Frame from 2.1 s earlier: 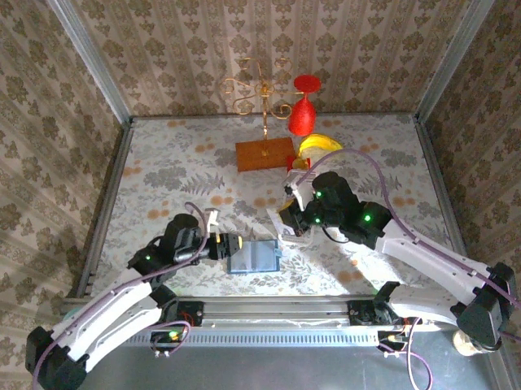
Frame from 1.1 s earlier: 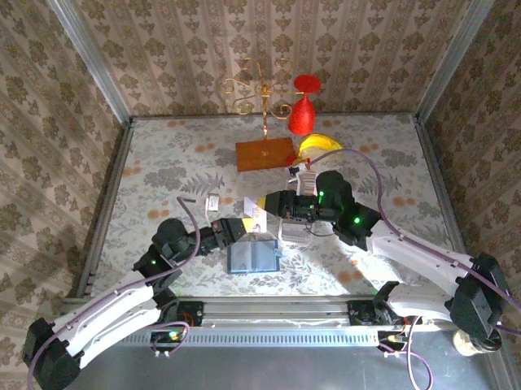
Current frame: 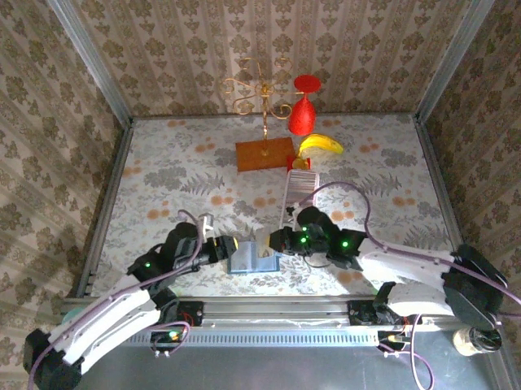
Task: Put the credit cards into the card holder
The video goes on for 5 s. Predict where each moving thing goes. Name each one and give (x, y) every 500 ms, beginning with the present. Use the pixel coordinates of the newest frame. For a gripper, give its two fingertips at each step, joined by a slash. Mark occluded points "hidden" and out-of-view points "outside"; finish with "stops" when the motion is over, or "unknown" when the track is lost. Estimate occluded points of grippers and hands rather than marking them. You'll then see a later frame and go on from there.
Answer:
white credit card: (264, 242) (259, 248) (255, 252) (256, 252) (259, 251) (258, 250) (257, 249) (256, 253) (254, 254) stops
robot's left gripper: (226, 244)/(236, 242) (217, 258)/(234, 257) (221, 257)/(237, 257) (222, 256)/(240, 257) (224, 256)/(242, 258) (227, 256)/(240, 258) (229, 256)/(240, 258) (229, 257)/(241, 258) (227, 258)/(240, 259) (223, 257)/(235, 256) (228, 258)/(235, 257)
robot's right gripper: (268, 242)/(268, 242) (261, 254)/(261, 254) (257, 252)/(257, 252) (259, 249)/(259, 249) (262, 251)/(262, 251) (261, 251)/(261, 251) (261, 248)/(261, 248) (259, 251)/(259, 251) (259, 254)/(260, 254) stops

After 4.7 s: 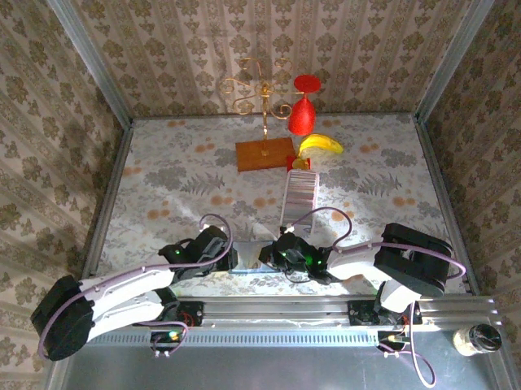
white credit card: (254, 256) (252, 257) (250, 257) (250, 257) (247, 257) (243, 257) stops
robot's right gripper: (261, 256)/(261, 256) (258, 258)/(258, 258) (258, 259)/(261, 261) (262, 262)/(266, 263) (253, 258)/(254, 258) (250, 260)/(250, 261) (248, 260)/(255, 261) (260, 264)/(269, 265) (257, 265)/(269, 266) (248, 263)/(260, 264) (244, 260)/(252, 261)

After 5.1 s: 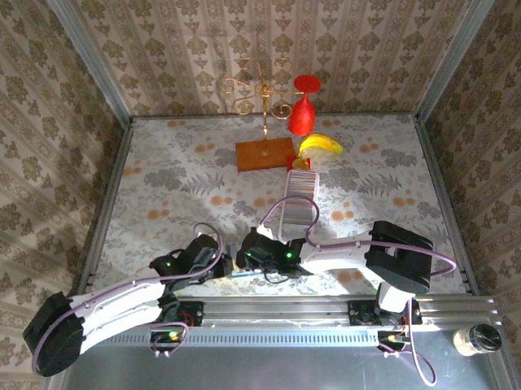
robot's left gripper: (227, 263)/(232, 263) (218, 264)/(222, 263) (198, 256)/(205, 254) (208, 255)/(223, 252) (221, 256)/(239, 254) (225, 258)/(241, 257) (228, 259)/(239, 258) (229, 260)/(238, 259) (229, 260)/(238, 259) (225, 259)/(238, 258) (227, 260)/(243, 259)
robot's right gripper: (241, 260)/(249, 261) (234, 258)/(241, 260) (221, 257)/(230, 258) (262, 219)/(273, 209) (298, 229)/(304, 198) (296, 229)/(298, 200) (295, 226)/(295, 211) (295, 224)/(295, 215) (294, 221)/(294, 216) (294, 221)/(294, 221) (287, 223)/(287, 223)

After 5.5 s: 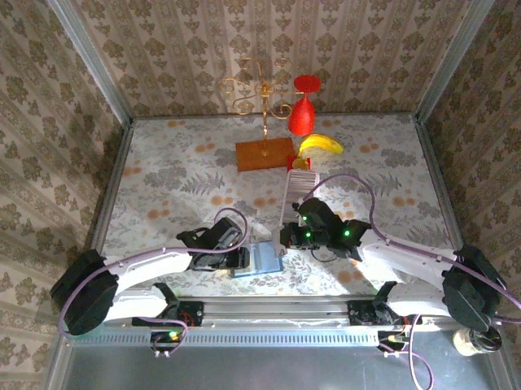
white credit card: (278, 241) (266, 249) (262, 253) (260, 253) (259, 253) (257, 256) (255, 257) (253, 258) (253, 258) (249, 258) (244, 259)
robot's left gripper: (230, 260)/(246, 259) (231, 259)/(242, 260) (232, 259)/(241, 259) (232, 259)/(241, 259) (233, 259)/(242, 260) (233, 259)/(242, 260) (232, 260)/(241, 260) (233, 260)/(240, 260) (234, 259)/(241, 260) (232, 260)/(241, 260) (222, 262)/(233, 261)
robot's right gripper: (280, 239)/(280, 239) (268, 246)/(268, 246) (264, 253)/(264, 253) (261, 249)/(261, 249) (261, 251)/(261, 251) (259, 254)/(259, 254) (257, 255)/(257, 255) (254, 258)/(258, 259) (262, 260)/(266, 261) (255, 259)/(257, 259) (251, 260)/(252, 260)

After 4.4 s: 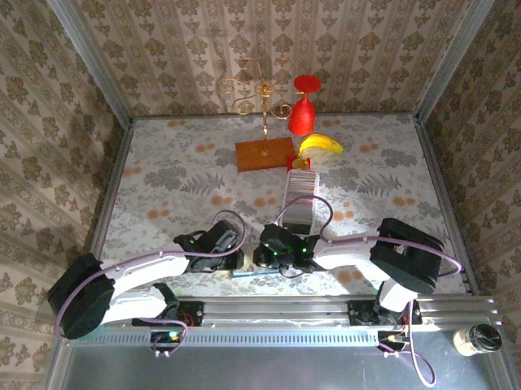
blue card holder: (256, 259) (253, 260) (250, 260) (248, 260) (248, 261) (249, 261) (249, 260) (247, 258) (243, 258) (245, 258) (252, 258)
white credit card: (250, 258) (245, 259) (241, 260) (238, 260) (238, 261) (238, 261) (237, 259) (234, 257) (230, 256) (230, 256) hidden
robot's left gripper: (233, 260)/(241, 260) (225, 260)/(236, 259) (222, 263)/(232, 261) (221, 262)/(231, 261) (220, 266)/(232, 264) (222, 266)/(234, 263) (228, 262)/(235, 259) (227, 257)/(228, 257) (224, 256)/(225, 256) (224, 257)/(225, 257) (240, 257)/(244, 257)
robot's right gripper: (256, 259)/(258, 259) (253, 260)/(254, 260) (245, 260)/(245, 260) (243, 262)/(247, 262) (251, 263)/(251, 263) (250, 263)/(250, 263) (250, 262)/(250, 262) (261, 252)/(267, 252) (272, 252)/(282, 251) (275, 251)/(276, 251) (276, 256)/(276, 256)

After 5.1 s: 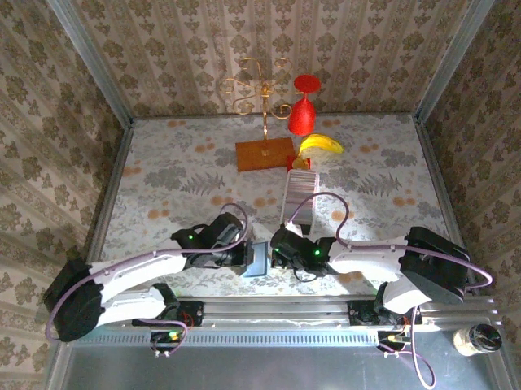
robot's left gripper: (246, 257)/(252, 257) (251, 254)/(254, 254) (236, 263)/(237, 263) (243, 264)/(243, 264) stops
robot's right gripper: (276, 256)/(277, 256) (276, 254)/(276, 254) (275, 254)/(275, 254) (267, 253)/(267, 253) (257, 255)/(257, 255) (254, 255)/(254, 255) stops

